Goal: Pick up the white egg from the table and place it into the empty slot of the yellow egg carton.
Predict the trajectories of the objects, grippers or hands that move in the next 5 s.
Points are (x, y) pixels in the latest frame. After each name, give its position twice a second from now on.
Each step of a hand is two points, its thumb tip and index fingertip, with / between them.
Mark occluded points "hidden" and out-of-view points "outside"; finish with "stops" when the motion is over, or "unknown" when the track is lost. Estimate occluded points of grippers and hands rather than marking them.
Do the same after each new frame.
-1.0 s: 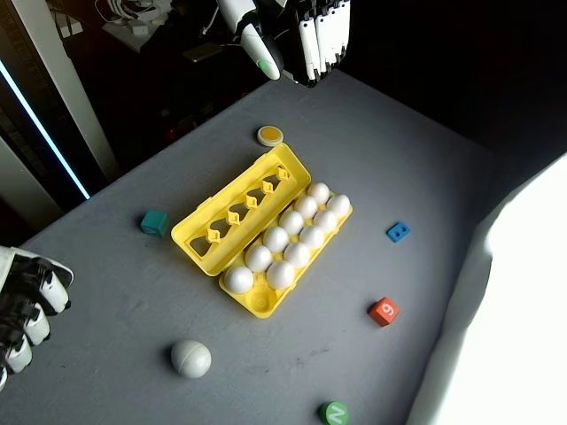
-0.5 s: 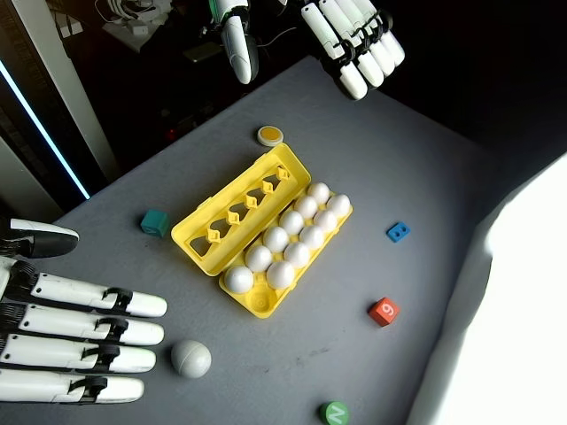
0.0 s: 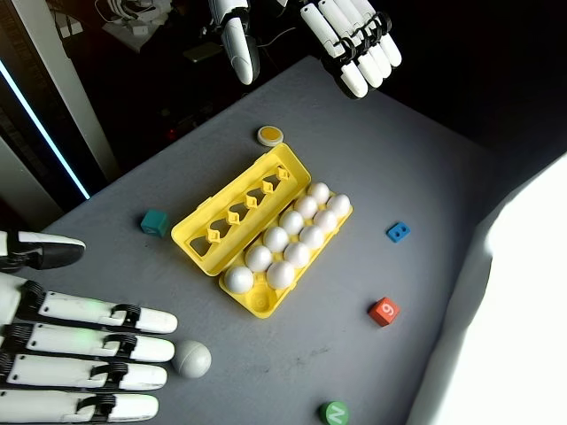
left robot hand: (85, 248)/(176, 323) (110, 269)/(205, 323) (128, 286)/(222, 326) (145, 302)/(239, 329) (163, 319)/(256, 332) (165, 327)/(249, 344) (166, 335)/(242, 355) (169, 343)/(232, 364) (175, 351)/(212, 361) (182, 350)/(219, 361) (218, 327)/(255, 336)

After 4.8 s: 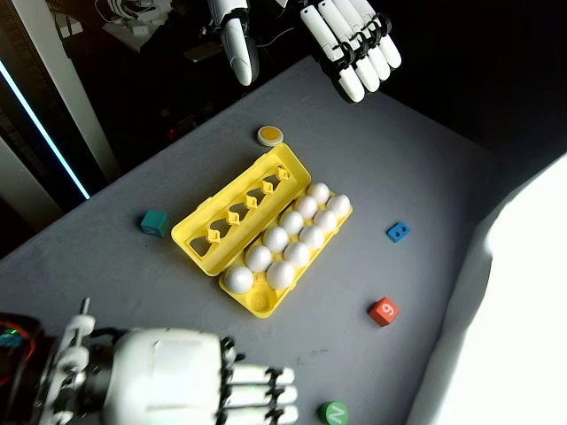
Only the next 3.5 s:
left robot hand: (194, 349)/(231, 359) (255, 295)/(290, 302) (267, 274)/(301, 279) (272, 261)/(306, 265) (265, 256)/(304, 268) (233, 250)/(290, 278) (150, 258)/(225, 287) (87, 265)/(167, 292)

